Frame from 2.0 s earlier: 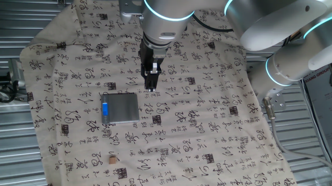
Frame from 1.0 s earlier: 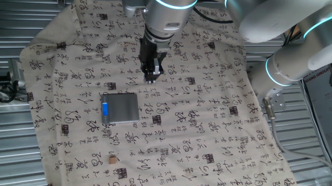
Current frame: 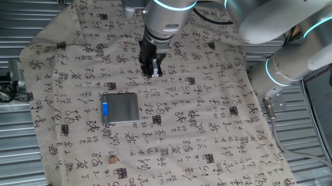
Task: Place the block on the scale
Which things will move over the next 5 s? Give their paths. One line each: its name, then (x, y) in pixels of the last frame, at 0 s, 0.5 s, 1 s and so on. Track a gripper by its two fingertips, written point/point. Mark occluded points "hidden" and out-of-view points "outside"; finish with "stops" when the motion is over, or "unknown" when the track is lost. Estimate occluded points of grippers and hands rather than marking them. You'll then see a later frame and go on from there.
gripper: (145, 78)/(144, 73) (145, 78)/(144, 73) (145, 78)/(144, 73) (145, 76)/(145, 75) (144, 75)/(144, 75) (145, 76)/(145, 76) (141, 80)/(141, 80) (134, 97)/(134, 97) (126, 106)/(126, 106) (120, 113)/(120, 113) (115, 117)/(115, 117)

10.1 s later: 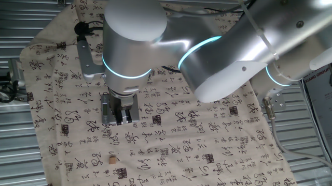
gripper: (117, 117)/(117, 117) (115, 119)/(115, 119) (115, 128)/(115, 128) (112, 132)/(112, 132) (110, 141)/(110, 135) (109, 154)/(108, 147) (109, 158)/(109, 151) (115, 162)/(114, 155) (114, 166)/(114, 160) stops

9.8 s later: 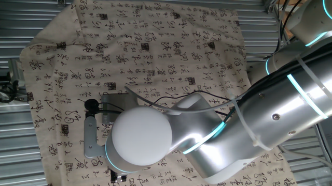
gripper: (114, 167)/(114, 161) (114, 167)/(114, 161) (114, 167)/(114, 161) (114, 166)/(114, 160) (115, 164)/(115, 158) (115, 163)/(114, 157) (114, 155)/(113, 149) (117, 144)/(116, 139) (118, 138)/(117, 133) (120, 131)/(120, 127) (120, 124)/(119, 120)

